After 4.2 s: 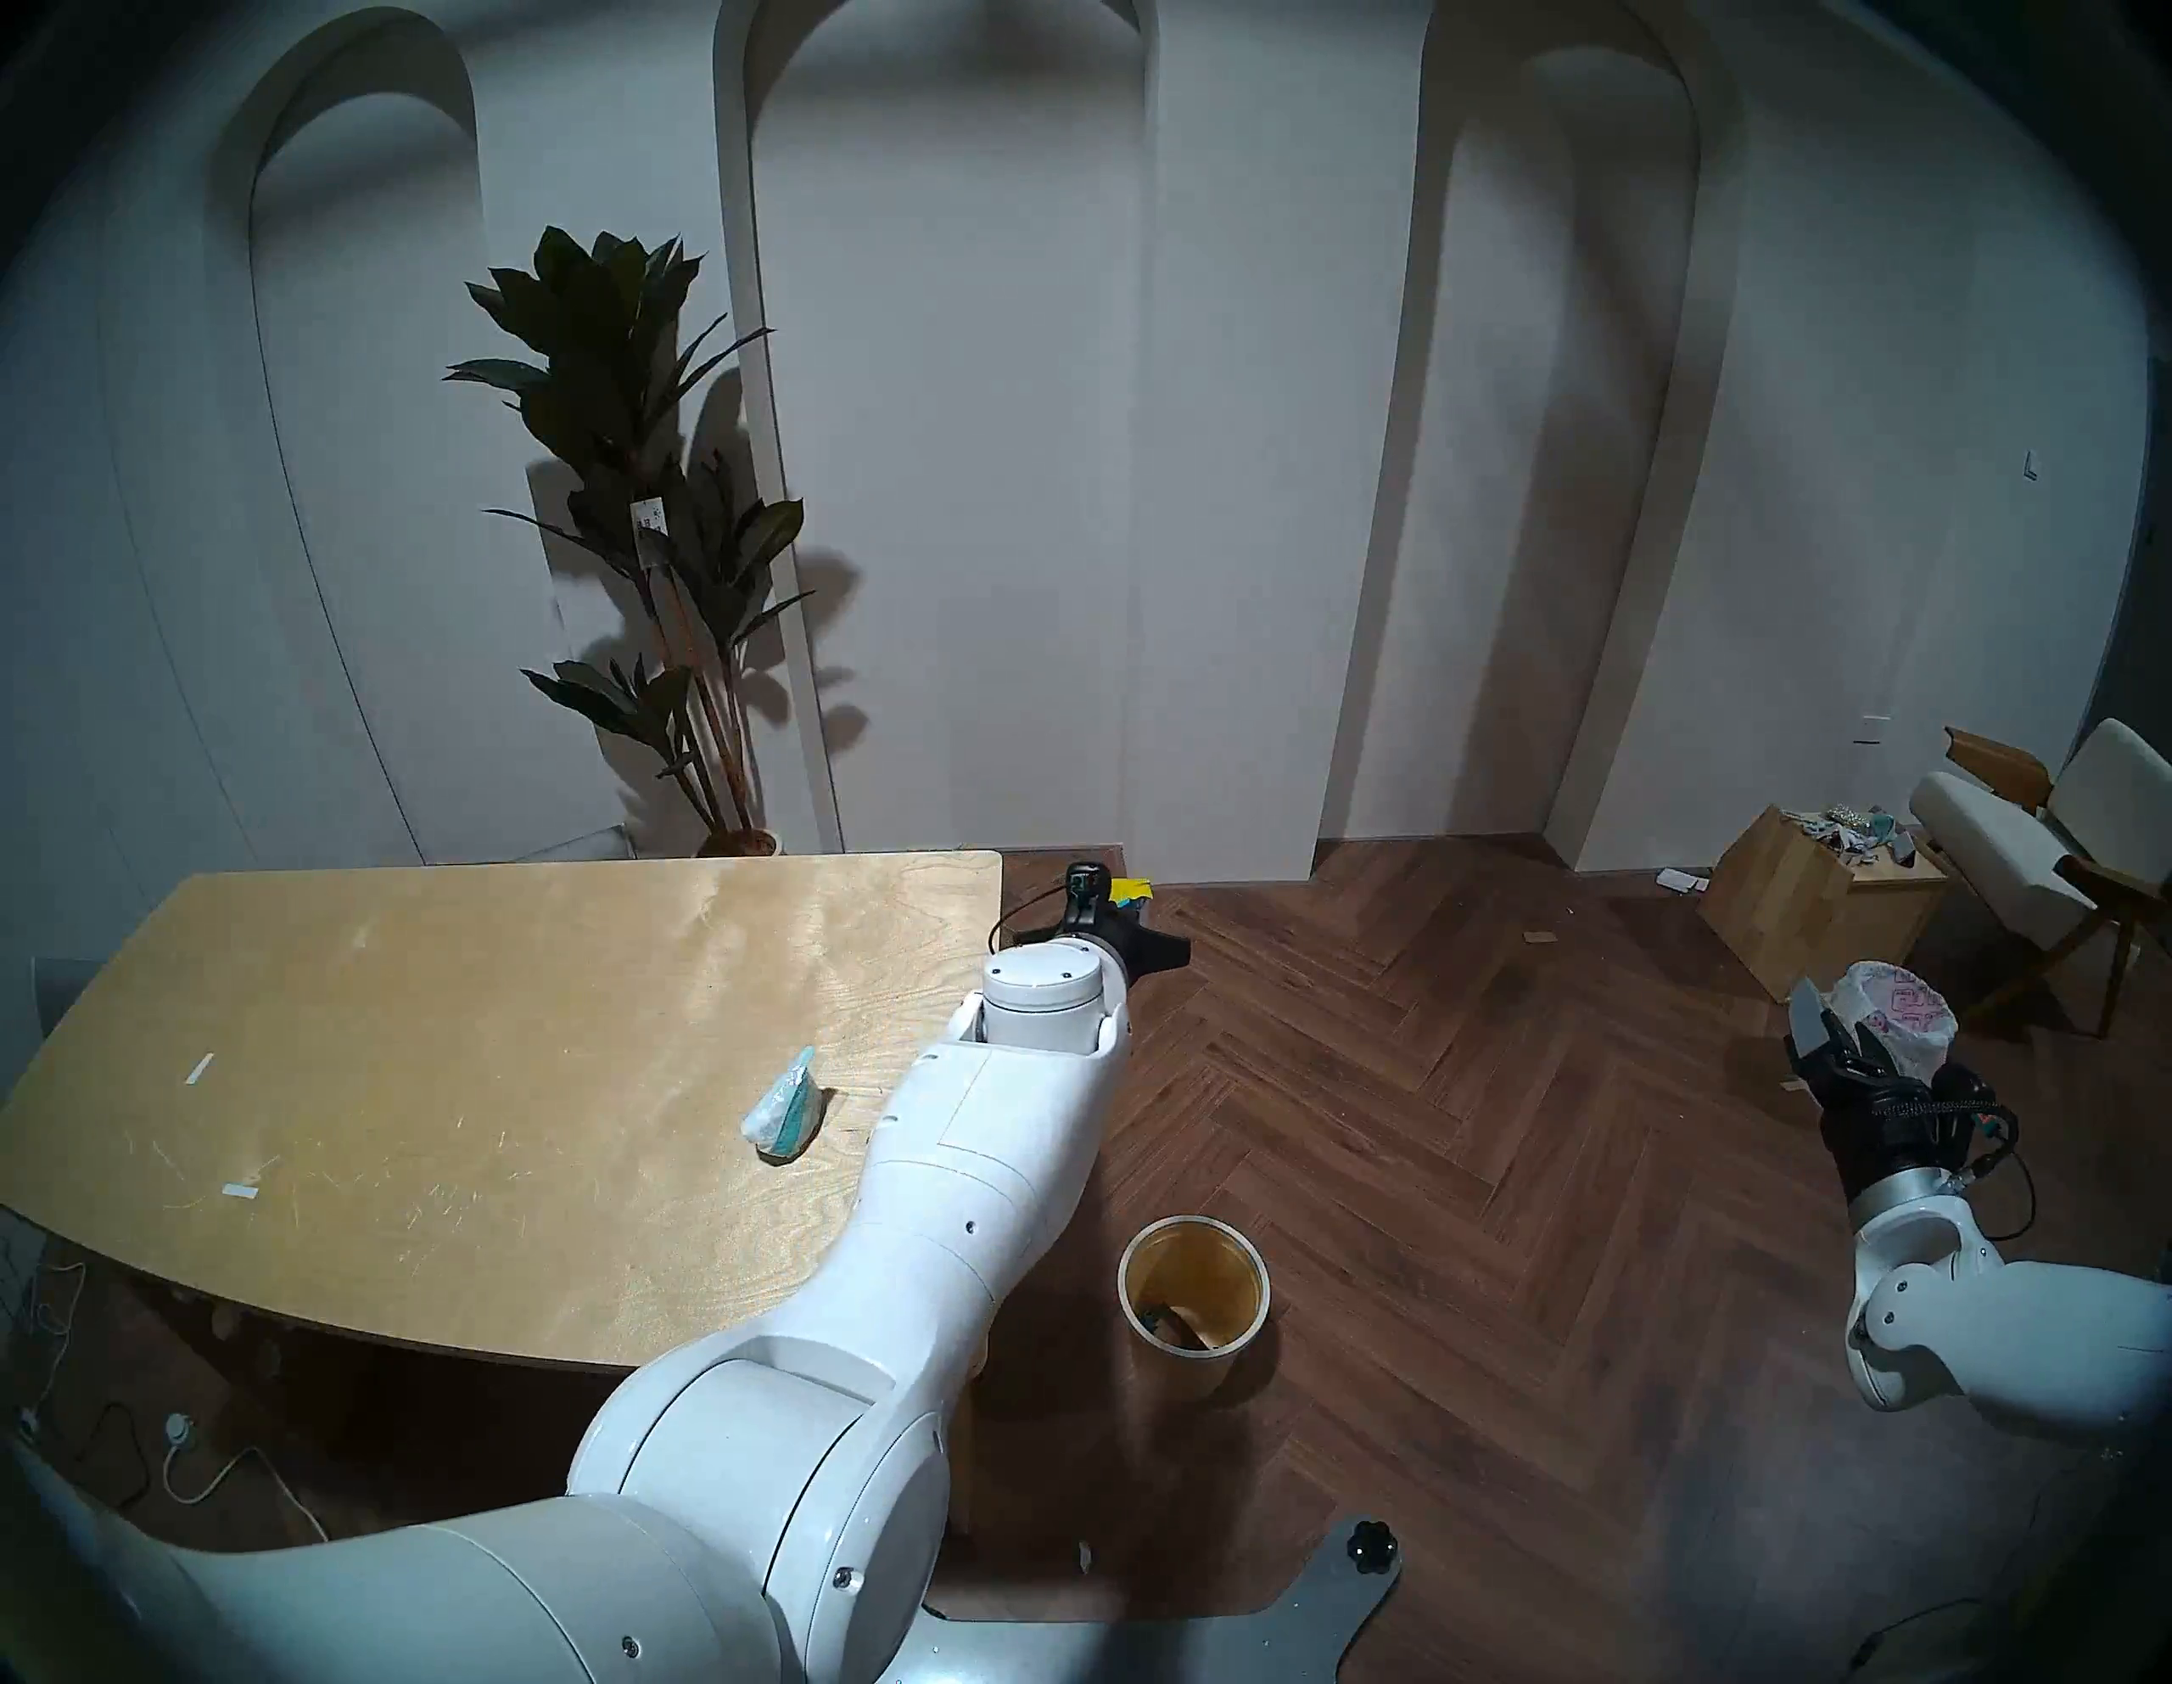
small yellow-topped dark box: (1127, 920) (1149, 934) (1172, 947) (1195, 961) (1212, 958) (1218, 957) (1218, 966) (1217, 976) (1211, 980) (1214, 1081) (1211, 1255)
robot's left gripper: (1105, 912)/(1112, 912) (1138, 917)/(1145, 917) (1164, 927)/(1171, 928) (1173, 955)/(1180, 955) (1193, 952)/(1200, 953) (1200, 956)/(1206, 956) (1201, 959)/(1207, 960) (1199, 971)/(1206, 971) (1191, 976)/(1197, 977) (1176, 976)/(1201, 979) (1155, 976)/(1230, 984)

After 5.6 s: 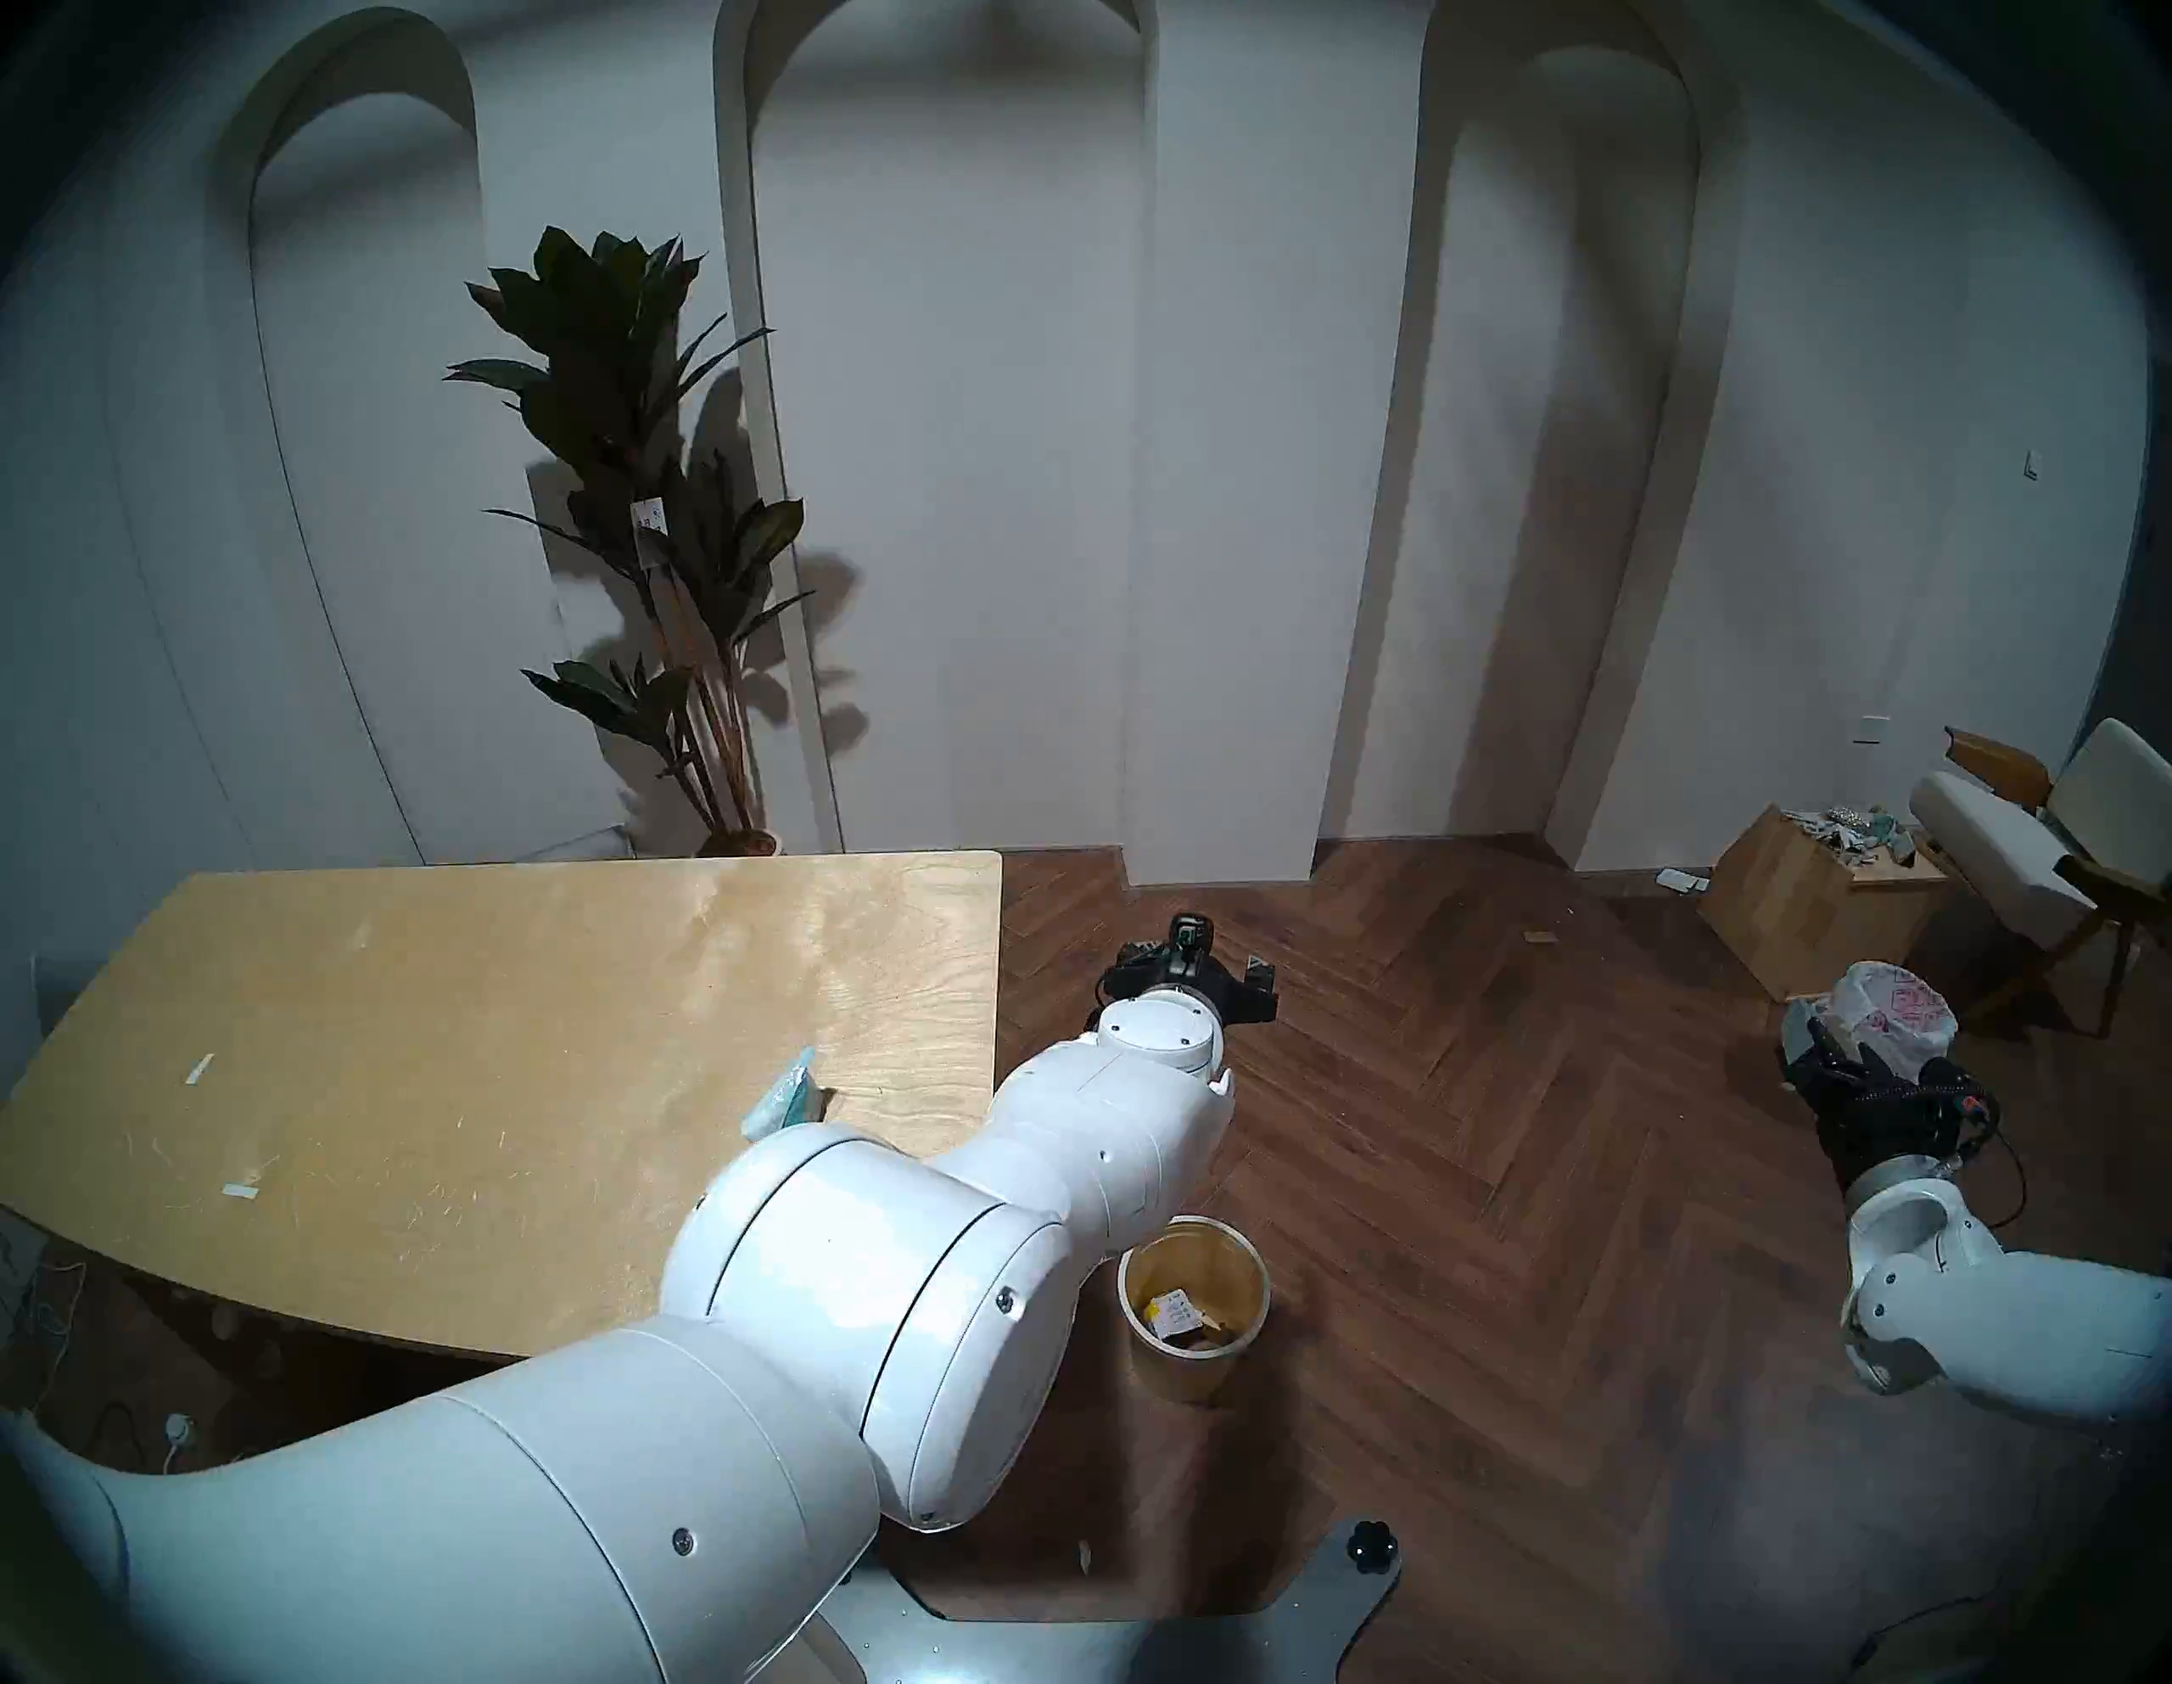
robot's left gripper: (1157, 959)/(1236, 970) (1080, 803)/(1160, 816) (882, 744)/(963, 749) (691, 755)/(774, 754) (511, 765)/(599, 758) (340, 770)/(431, 757) (218, 780)/(303, 763) (160, 810)/(233, 792) (136, 838)/(197, 825) (136, 847)/(197, 839) (157, 855)/(230, 856)
robot's right gripper: (1849, 1035)/(1784, 992) (1848, 1036)/(1784, 993) (1847, 1039)/(1782, 997) (1810, 1033)/(1745, 991) (1696, 1010)/(1637, 968) (1560, 983)/(1509, 942) (1432, 995)/(1385, 957) (1335, 1021)/(1288, 986) (1245, 1051)/(1193, 1022) (1192, 1066)/(1135, 1044) (1161, 1072)/(1097, 1055)

